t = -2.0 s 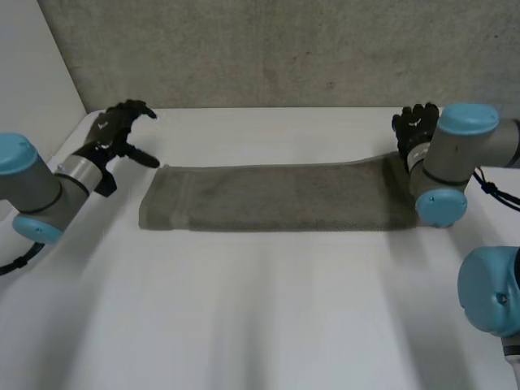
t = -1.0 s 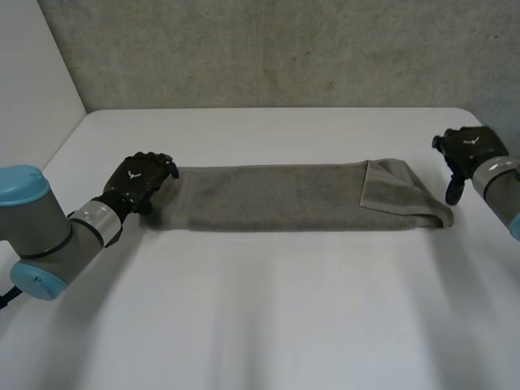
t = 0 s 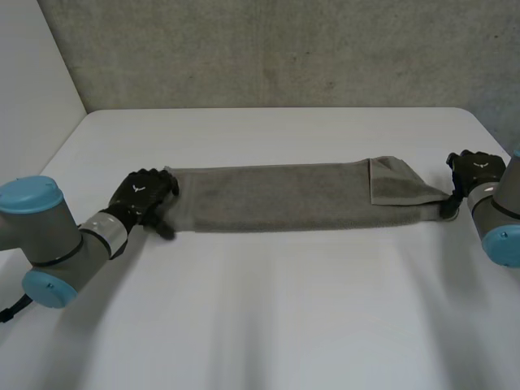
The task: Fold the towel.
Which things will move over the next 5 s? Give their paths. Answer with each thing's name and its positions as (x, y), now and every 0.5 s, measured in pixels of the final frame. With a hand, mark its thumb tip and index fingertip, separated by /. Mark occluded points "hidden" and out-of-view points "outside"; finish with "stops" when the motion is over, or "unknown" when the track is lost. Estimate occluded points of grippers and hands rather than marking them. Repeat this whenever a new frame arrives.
grey towel: (298, 197) (298, 196) (303, 217) (300, 226) (298, 227) (301, 227) (303, 227) (303, 227) (303, 227) (307, 227) (308, 227)
left robot hand: (171, 236)/(176, 193) (163, 239)/(167, 208) (149, 239)/(156, 216) (145, 250)/(159, 210) (149, 261)/(167, 207) (154, 266)/(171, 211) (159, 271)/(175, 216) (161, 274)/(177, 219) (162, 275)/(178, 221) (162, 277)/(178, 222) (161, 273)/(176, 218)
right robot hand: (444, 214)/(449, 164) (441, 208)/(435, 187) (459, 236)/(443, 215) (446, 259)/(424, 218) (437, 261)/(419, 207) (446, 249)/(433, 197) (454, 238)/(448, 187) (433, 254)/(420, 198) (419, 253)/(401, 201) (451, 223)/(446, 172) (460, 224)/(458, 177)

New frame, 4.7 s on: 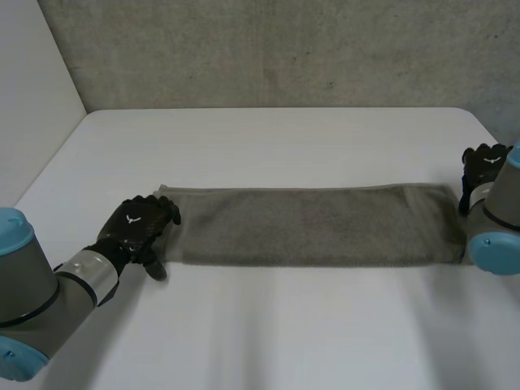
grey towel: (308, 227) (308, 227) (308, 227) (338, 229) (356, 231) (357, 231) (357, 231) (355, 229) (345, 227) (301, 232) (292, 234)
left robot hand: (162, 277)/(178, 223) (161, 270)/(175, 214) (159, 262)/(173, 206) (142, 221)/(147, 160) (150, 199)/(151, 137) (171, 212)/(174, 152) (184, 230)/(188, 171) (182, 231)/(187, 172) (177, 228)/(180, 170) (148, 212)/(145, 156) (190, 228)/(199, 169)
right robot hand: (463, 210)/(465, 160) (458, 233)/(454, 188) (454, 256)/(444, 217) (479, 221)/(461, 193) (369, 225)/(349, 188) (367, 225)/(355, 179) (486, 189)/(490, 131) (459, 171)/(456, 140) (406, 152)/(398, 141) (251, 259)/(218, 208) (319, 245)/(288, 187)

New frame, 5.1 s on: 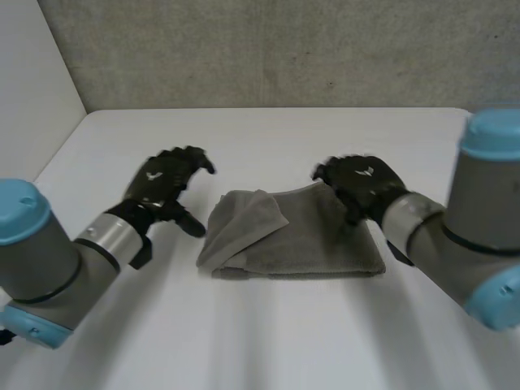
grey towel: (292, 234) (290, 232) (288, 232) (288, 232) (286, 232) (285, 232) (284, 232) (291, 239) (304, 250) (281, 256) (277, 262)
left robot hand: (201, 233)/(214, 172) (242, 241)/(250, 187) (204, 229)/(198, 180) (236, 243)/(236, 190) (230, 244)/(227, 192) (215, 237)/(209, 185) (209, 231)/(206, 175) (202, 218)/(198, 160) (193, 201)/(188, 140) (200, 202)/(196, 141) (230, 278)/(232, 219)
right robot hand: (344, 234)/(314, 177) (364, 275)/(343, 246) (369, 280)/(349, 251) (367, 289)/(343, 235) (374, 284)/(353, 241) (380, 279)/(360, 250) (379, 280)/(359, 250) (368, 270)/(345, 239) (349, 252)/(322, 219) (302, 291)/(260, 235) (319, 287)/(292, 219)

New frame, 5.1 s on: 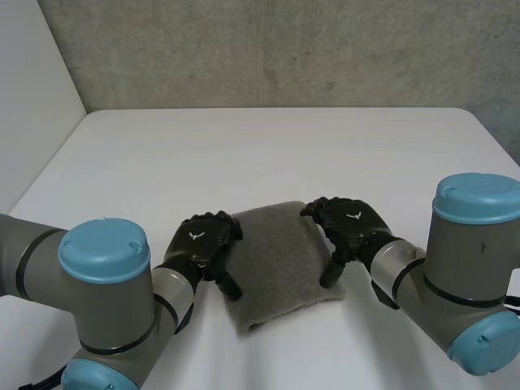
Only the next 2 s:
grey towel: (278, 263) (273, 264) (271, 264) (282, 261) (291, 259)
left robot hand: (237, 297)/(240, 238) (225, 293)/(229, 234) (220, 287)/(224, 228) (238, 276)/(244, 215) (253, 266)/(260, 204)
right robot hand: (326, 284)/(303, 214) (299, 297)/(270, 228) (282, 304)/(250, 235) (307, 282)/(282, 210) (327, 264)/(308, 191)

